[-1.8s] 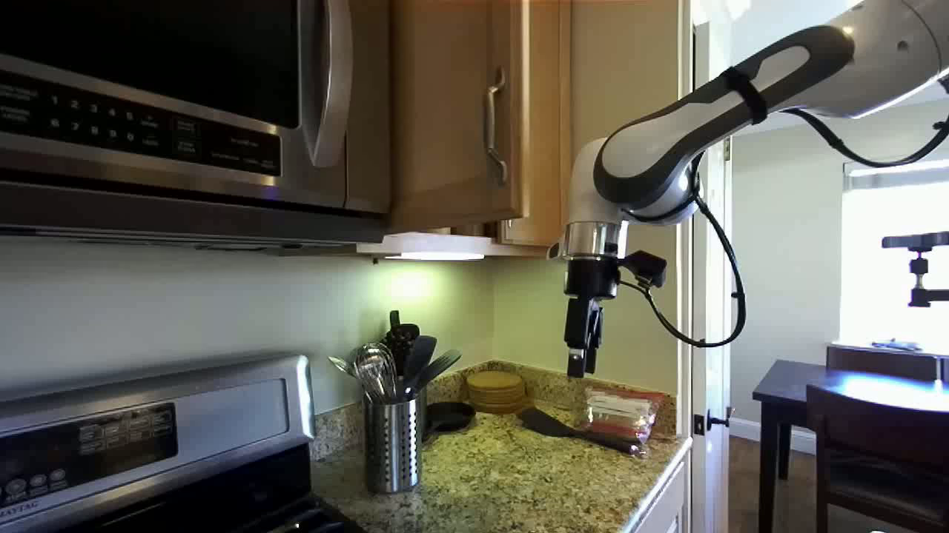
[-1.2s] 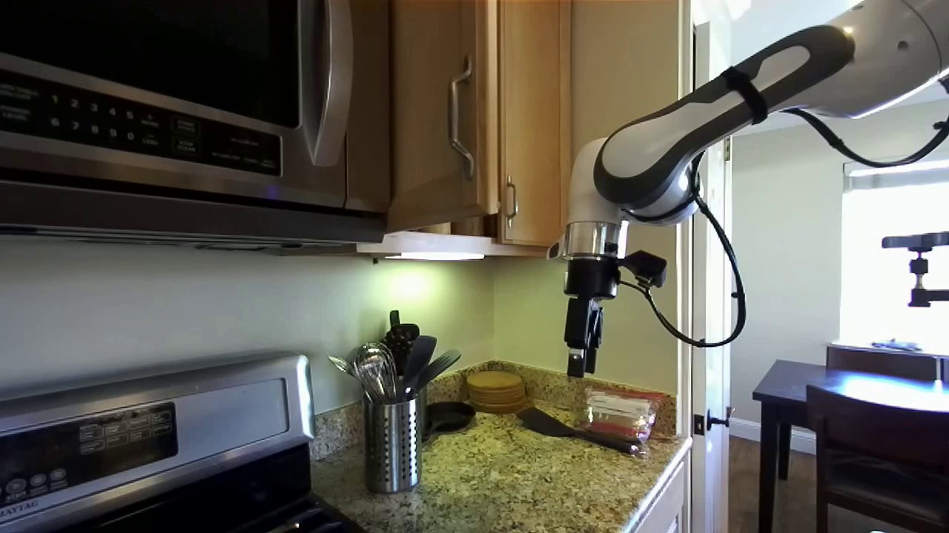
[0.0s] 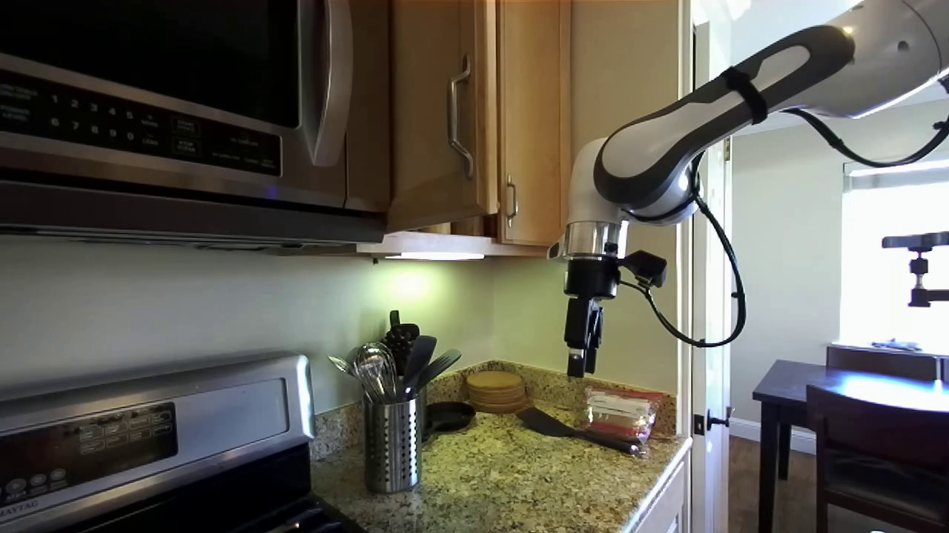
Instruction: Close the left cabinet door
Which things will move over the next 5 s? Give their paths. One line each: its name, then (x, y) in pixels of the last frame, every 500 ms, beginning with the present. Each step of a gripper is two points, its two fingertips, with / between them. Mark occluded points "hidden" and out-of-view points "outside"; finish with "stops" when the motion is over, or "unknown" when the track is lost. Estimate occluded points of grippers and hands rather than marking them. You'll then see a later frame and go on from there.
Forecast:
gripper: (588, 371)/(577, 376) (590, 357)/(577, 364) (601, 315)/(584, 319) (590, 258)/(571, 254) (571, 220)/(552, 214) (558, 189)/(541, 179) (545, 156)/(524, 135) (509, 157)/(481, 131) (498, 152)/(466, 131) (503, 165)/(467, 156) (520, 166)/(484, 161)

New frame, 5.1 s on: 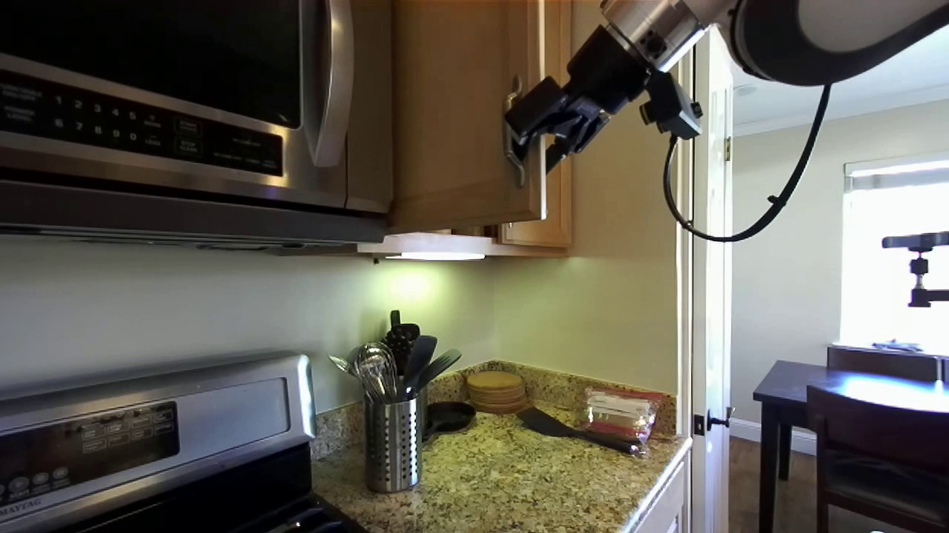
wooden cabinet door with metal handle: (467, 113) (485, 114) stops
gripper: (535, 169)/(501, 165) (589, 171)/(560, 177) (592, 175)/(571, 185) (610, 215)/(605, 220) (647, 242)/(654, 246) (642, 261)/(653, 261) (604, 235)/(605, 235) (573, 209)/(572, 208) (560, 205)/(559, 204) (572, 212)/(570, 212) (574, 214)/(573, 215)

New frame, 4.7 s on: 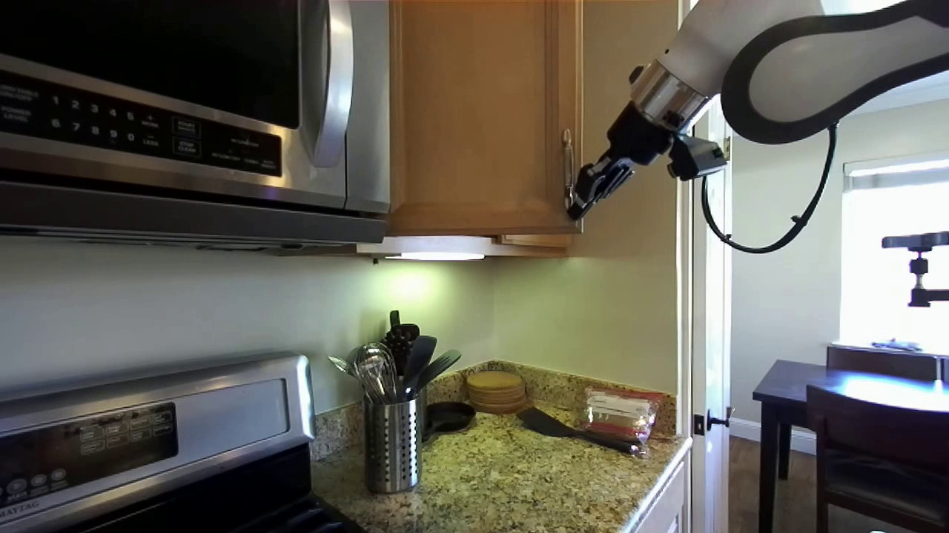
wooden cabinet door with metal handle: (485, 117) (485, 117) (485, 117) (485, 117) (486, 116) (483, 116) (476, 118) (470, 118) (465, 118) stops
gripper: (574, 213)/(573, 214) (574, 214)/(572, 215) (578, 218)/(573, 219) (575, 228)/(556, 231) (550, 227)/(544, 227) (551, 216)/(547, 216) (546, 218)/(543, 219) (537, 238)/(528, 240) (566, 281)/(547, 286) (620, 275)/(606, 281) (639, 274)/(629, 281)

